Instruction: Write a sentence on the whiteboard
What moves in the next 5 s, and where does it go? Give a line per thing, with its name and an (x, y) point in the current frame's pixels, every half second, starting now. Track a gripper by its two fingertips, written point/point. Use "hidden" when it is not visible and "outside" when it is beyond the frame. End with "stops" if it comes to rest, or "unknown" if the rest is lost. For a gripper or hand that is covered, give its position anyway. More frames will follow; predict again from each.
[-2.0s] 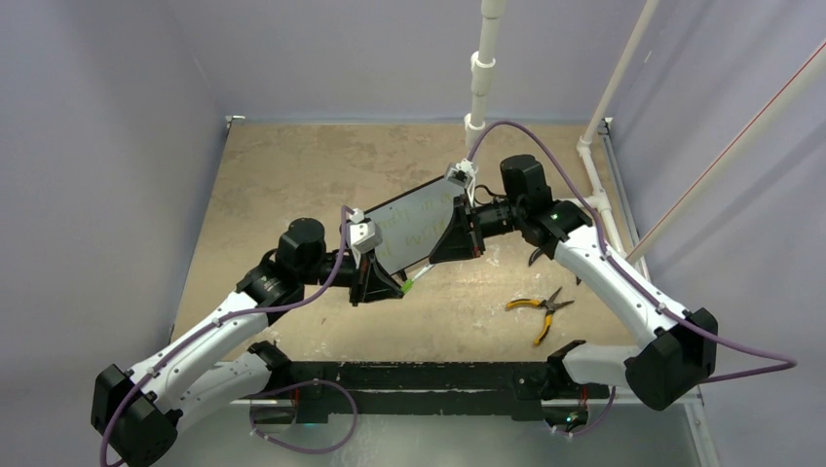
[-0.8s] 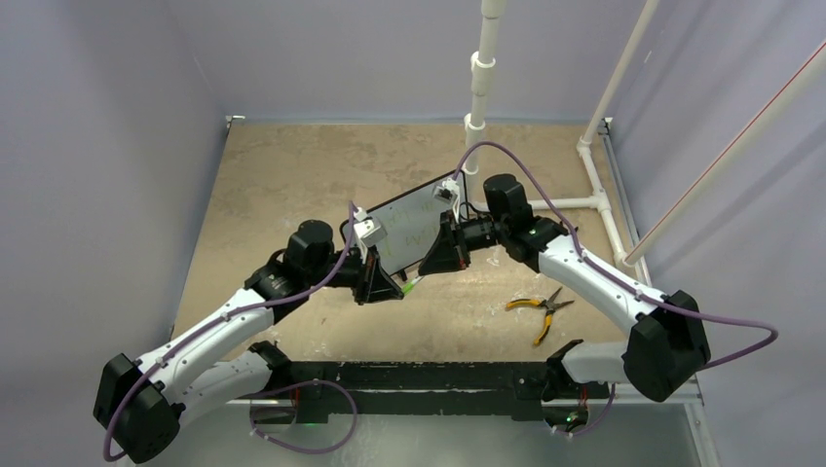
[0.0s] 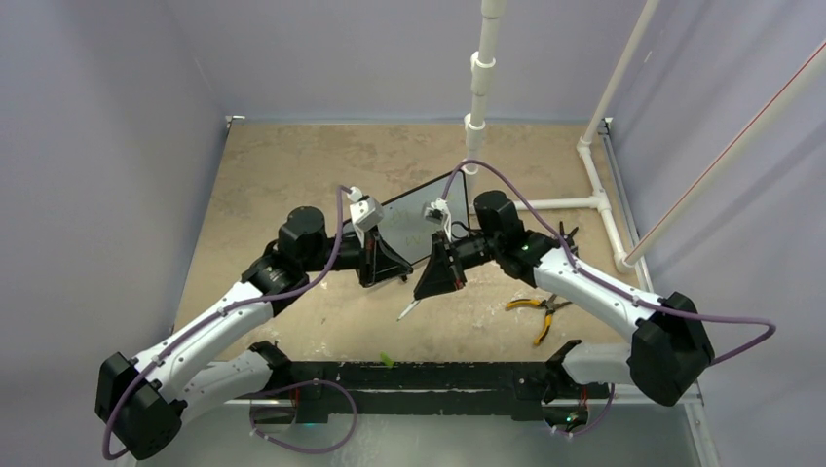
white marker pen: (418, 301) (423, 281) (460, 239) (482, 225) (496, 218) stops
green marker cap: (386, 360) (339, 383) (339, 383) (339, 383) (339, 383) (340, 383) (341, 382) (343, 378) hidden (366, 343) (369, 344)
robot's left gripper: (412, 265)/(413, 268) (389, 261)/(399, 272) (368, 295)/(381, 297) (337, 356)/(355, 351) (324, 381)/(346, 370) (340, 392)/(362, 379) (337, 386)/(356, 375) (341, 382)/(351, 376) (355, 365)/(359, 364) (362, 341)/(372, 338) (366, 336)/(370, 335)
robot's right gripper: (414, 295)/(414, 294) (418, 275)/(418, 274) (458, 227)/(460, 226) (483, 213)/(485, 212) (497, 212)/(499, 211) stops

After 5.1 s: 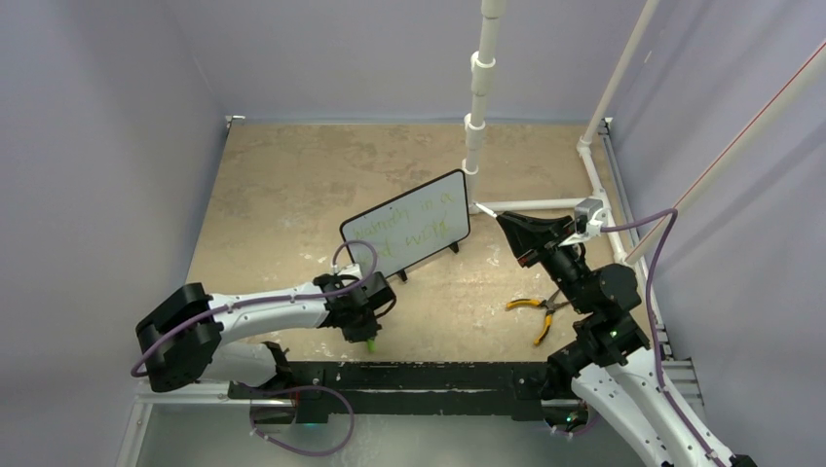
white marker pen: (499, 218) (490, 229) (475, 235) (460, 242) (457, 241) (456, 240) (454, 238) (453, 235) (451, 228) (449, 222) (441, 212)
green marker cap: (370, 344) (412, 277) (421, 240) (422, 228) (422, 227) (424, 226) (425, 223) (425, 220) (428, 213) (430, 206) (425, 196)
robot's left gripper: (369, 336)/(372, 335) (409, 275)/(411, 273) (413, 236)/(414, 234) (414, 223)/(415, 221) (415, 221)/(415, 219) (417, 218)/(417, 216) (418, 219)/(419, 217) (418, 215)/(419, 213) (420, 203)/(420, 201) (424, 200)/(424, 198) (423, 192)/(423, 190)
robot's right gripper: (500, 213)/(502, 212) (492, 225)/(494, 223) (478, 231)/(479, 230) (461, 238)/(462, 237) (457, 237)/(459, 236) (456, 237)/(458, 236) (456, 236)/(458, 235) (454, 233)/(456, 232) (457, 223)/(458, 222) (452, 218)/(453, 217) (446, 206)/(448, 205)

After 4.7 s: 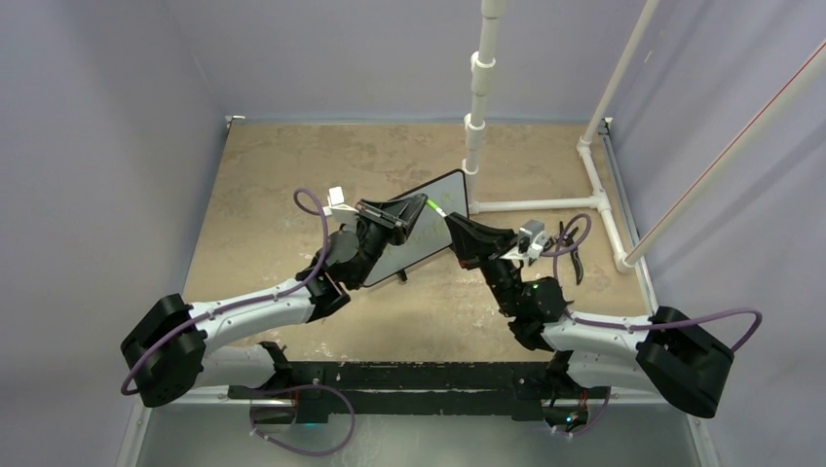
white marker pen: (448, 219) (438, 208) (446, 193) (468, 190) (470, 206) (461, 235) (463, 241) stops
green marker cap: (431, 204) (422, 191) (430, 174) (449, 172) (446, 195) (430, 234) (434, 239) stops
robot's left gripper: (425, 197)/(425, 195) (418, 187)/(418, 186) (438, 203)/(438, 202) (436, 190)/(449, 186) (417, 192)/(441, 201) (420, 206)/(435, 218) (426, 221)/(436, 236) (428, 231)/(435, 244) (432, 239)/(435, 245) stops
robot's right gripper: (450, 213)/(451, 212) (439, 201)/(441, 200) (441, 188)/(443, 188) (471, 188)/(473, 187) (466, 206)/(467, 205) (457, 230)/(457, 228) (460, 235)/(460, 233) stops

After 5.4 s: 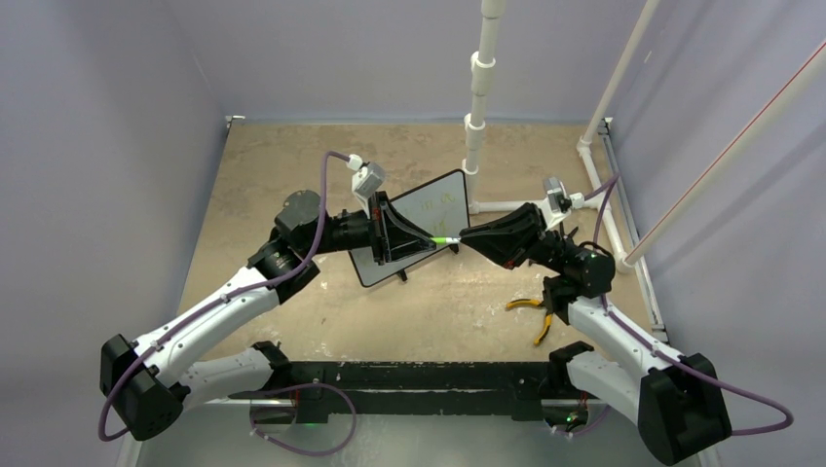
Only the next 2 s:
white marker pen: (466, 240) (465, 237) (476, 228) (471, 256) (471, 293)
green marker cap: (436, 240) (436, 235) (453, 222) (448, 256) (450, 278)
robot's left gripper: (437, 241)/(437, 244) (436, 234)/(438, 239) (393, 179)/(420, 198) (306, 175)/(339, 173) (265, 191)/(303, 184)
robot's right gripper: (460, 235)/(460, 233) (459, 232)/(459, 230) (475, 223)/(476, 222) (463, 249)/(466, 248) (471, 244)/(490, 246)

